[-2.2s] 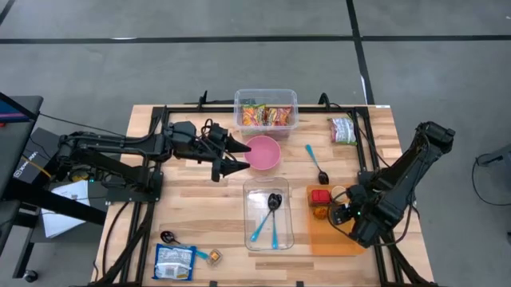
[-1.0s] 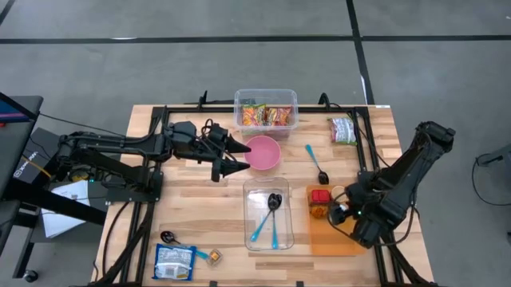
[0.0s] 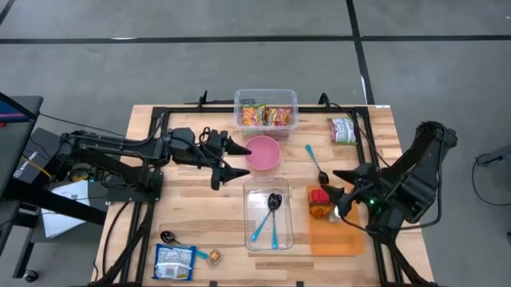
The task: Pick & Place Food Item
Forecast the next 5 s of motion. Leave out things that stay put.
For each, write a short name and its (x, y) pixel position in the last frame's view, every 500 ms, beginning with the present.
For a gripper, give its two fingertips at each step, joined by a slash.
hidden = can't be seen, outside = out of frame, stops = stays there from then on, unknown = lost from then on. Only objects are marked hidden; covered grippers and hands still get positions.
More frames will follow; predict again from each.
small clear spice jar: (214, 257) (214, 257) (214, 257) (214, 257) (214, 257) hidden (218, 235) (218, 235) hidden hidden hidden
robot's left gripper: (252, 154)/(250, 172) (246, 186)/(241, 205) (211, 238)/(210, 256) (208, 247)/(211, 267) (207, 245)/(214, 262) (204, 231)/(213, 247) (206, 221)/(210, 239) (215, 221)/(211, 241) (220, 228)/(217, 247) (220, 224)/(219, 241) (218, 228)/(218, 242)

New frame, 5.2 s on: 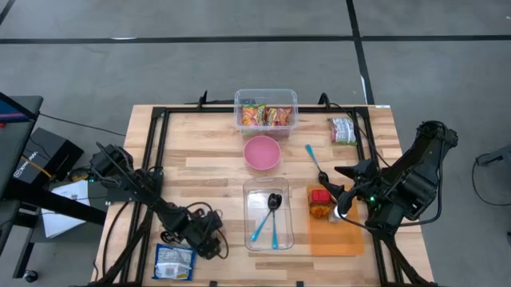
small clear spice jar: hidden hidden hidden (219, 235) (219, 236) (220, 238) (219, 237) (219, 238) (219, 236) (223, 224) (236, 188)
robot's left gripper: (214, 231)/(219, 243) (212, 233)/(221, 242) (218, 229)/(217, 246) (221, 222)/(209, 232) (219, 218)/(206, 223) (219, 231)/(206, 242) (212, 228)/(213, 244) (213, 230)/(217, 245) (217, 233)/(220, 243) (225, 227)/(229, 234) (241, 188)/(243, 188)

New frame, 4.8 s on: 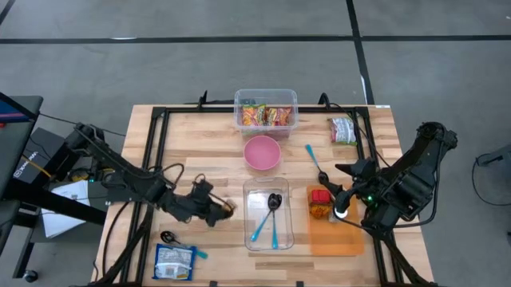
small clear spice jar: (228, 207) (247, 158) (254, 160) (262, 162) (268, 163) (269, 163) (275, 162) (294, 159) hidden hidden hidden
robot's left gripper: (229, 208)/(233, 212) (252, 164)/(253, 162) (273, 171)/(271, 169) (273, 171)/(271, 169) (273, 173)/(271, 171) (273, 172)/(271, 170) (274, 173)/(270, 170) (274, 182)/(268, 182) (273, 184)/(267, 186) stops
robot's right gripper: (322, 180)/(335, 166) (309, 173)/(322, 157) (284, 172)/(292, 151) (263, 180)/(269, 158) (258, 178)/(266, 156) (260, 175)/(267, 156) (262, 171)/(267, 157) (287, 163)/(294, 151) (327, 197)/(333, 184) (362, 224)/(362, 209) (365, 228)/(363, 214)

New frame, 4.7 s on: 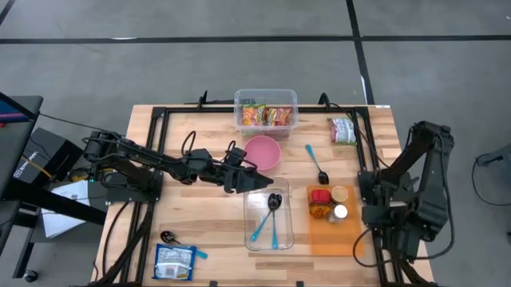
robot's left gripper: (273, 183)/(267, 186) (273, 184)/(269, 188) (274, 182)/(269, 186) (273, 183)/(269, 186) (273, 183)/(269, 186) (273, 183)/(269, 186) (273, 183)/(269, 186) (273, 183)/(269, 186) (273, 185)/(268, 188) (268, 175)/(254, 186) (244, 165)/(235, 185)
robot's right gripper: (368, 225)/(368, 210) (361, 224)/(360, 211) (355, 219)/(353, 206) (351, 220)/(351, 208) (350, 220)/(349, 207) (349, 219)/(349, 206) (348, 218)/(348, 204) (350, 214)/(350, 199) (352, 222)/(353, 208) (340, 202)/(342, 191) (342, 173)/(343, 165)

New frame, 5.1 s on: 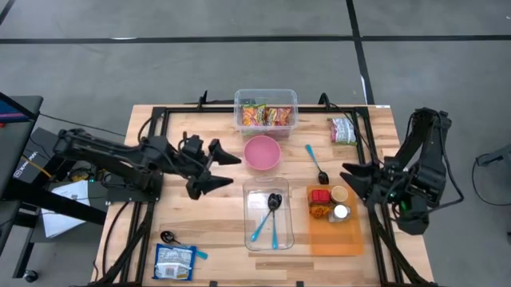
black spoon with teal handle: (184, 246) (184, 246) (184, 246) (184, 246) (184, 246) (184, 245) (184, 239) (185, 227) (185, 215) stops
robot's left gripper: (241, 162)/(234, 181) (240, 181)/(232, 192) (221, 216)/(221, 224) (183, 228)/(197, 231) (171, 244)/(189, 243) (170, 245)/(187, 245) (179, 238)/(196, 236) (191, 220)/(207, 216) (208, 216)/(216, 221) (200, 225)/(206, 229) (207, 214)/(216, 204)

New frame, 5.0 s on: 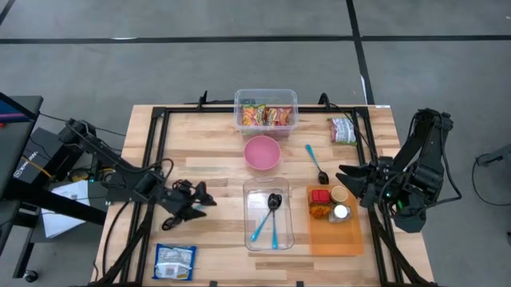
black spoon with teal handle: (185, 215) (185, 215) (185, 215) (185, 215) (185, 215) (185, 215) (190, 215) (203, 208) (230, 208) (255, 212) (262, 216)
robot's left gripper: (207, 214)/(216, 204) (222, 186)/(227, 182) (224, 190)/(221, 205) (193, 190)/(188, 206) (173, 207)/(177, 220) (175, 215)/(180, 223) (182, 220)/(182, 221) (203, 212)/(203, 212) (230, 206)/(230, 207) (261, 205)/(261, 205) (269, 209)/(269, 209)
robot's right gripper: (337, 174)/(340, 167) (337, 173)/(340, 165) (333, 170)/(337, 163) (332, 166)/(336, 160) (327, 172)/(332, 165) (327, 172)/(332, 166) (327, 173)/(332, 166) (325, 176)/(331, 168) (325, 175)/(330, 168) (324, 170)/(329, 166) (316, 176)/(322, 171)

